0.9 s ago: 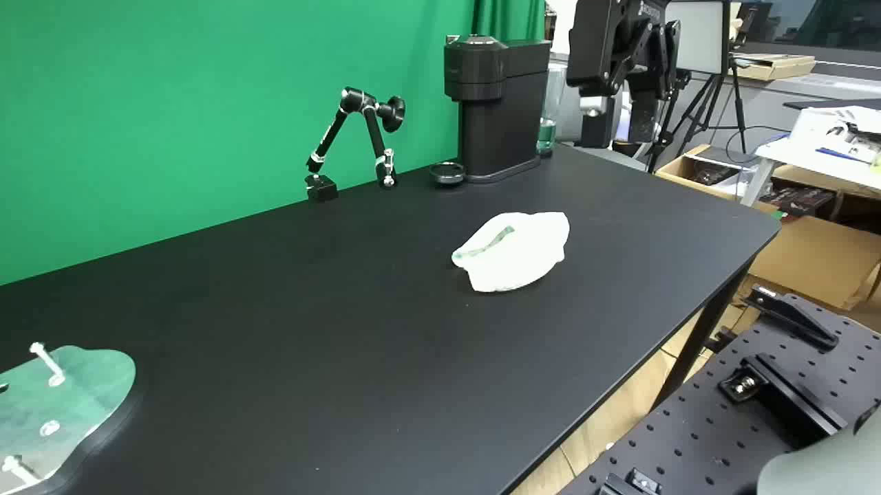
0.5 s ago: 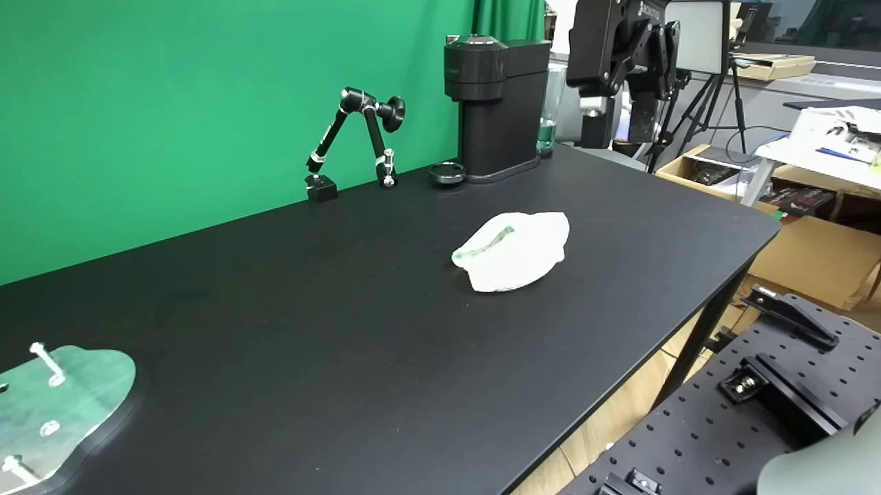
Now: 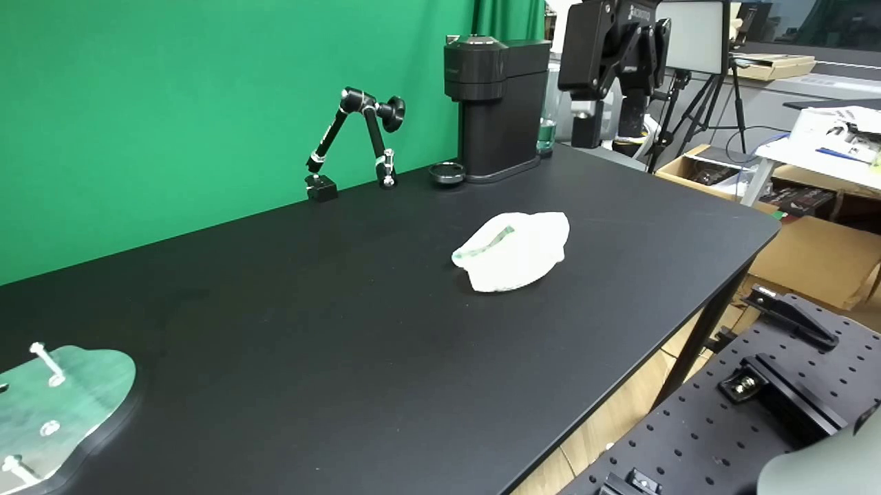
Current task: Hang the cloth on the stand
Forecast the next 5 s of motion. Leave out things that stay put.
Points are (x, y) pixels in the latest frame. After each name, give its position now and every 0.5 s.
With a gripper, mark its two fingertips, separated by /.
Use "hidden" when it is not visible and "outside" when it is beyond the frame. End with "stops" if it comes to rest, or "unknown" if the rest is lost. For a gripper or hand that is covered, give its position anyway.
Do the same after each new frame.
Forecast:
white cloth: (513, 250) (513, 250) (513, 250) (513, 250) (513, 250) (513, 250) (512, 251) (509, 241) (432, 200) (363, 153) (325, 140)
gripper: (624, 135)/(585, 146) (591, 145)/(553, 168) (579, 175)/(547, 203) (585, 189)/(550, 215) (586, 214)/(548, 236) (576, 228)/(541, 245) (558, 245)/(542, 251) (525, 222)/(524, 223) (442, 152)/(442, 153) (332, 89)/(331, 90) (327, 83)/(326, 84)

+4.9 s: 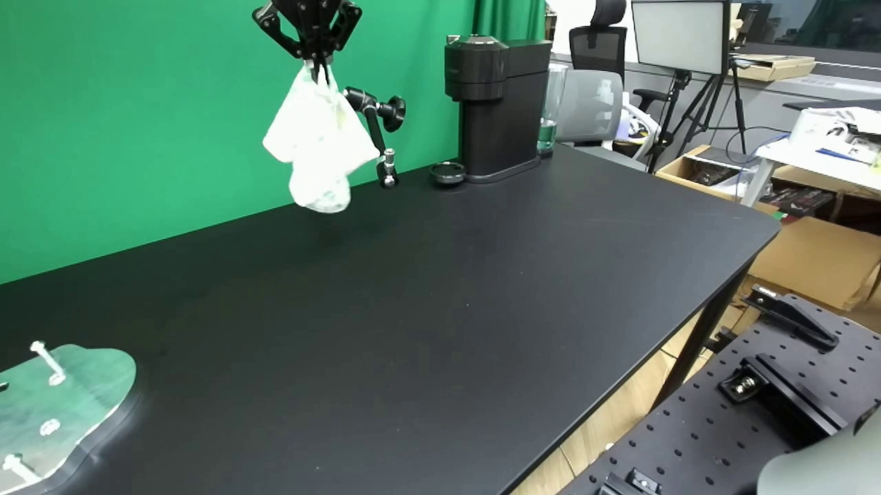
white cloth: (319, 139) (359, 145) (368, 150) (370, 155) (384, 153) (431, 194) (447, 208) (423, 189) (380, 176) (362, 169) (365, 154)
gripper: (320, 80)/(319, 81) (372, 94)/(371, 94) (401, 111)/(400, 111) (408, 125)/(407, 125) (434, 153)/(433, 153) (463, 172)/(462, 173) (452, 161)/(451, 162) (405, 143)/(404, 144) (337, 123)/(335, 123) (341, 108)/(339, 108) (387, 98)/(386, 98)

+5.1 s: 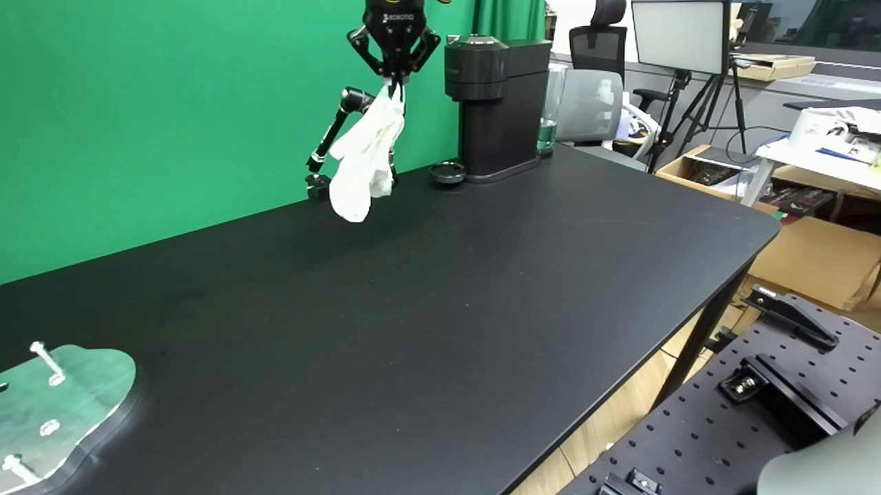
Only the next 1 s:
gripper: (396, 97)/(395, 97) (436, 105)/(430, 106) (456, 108)/(425, 114)

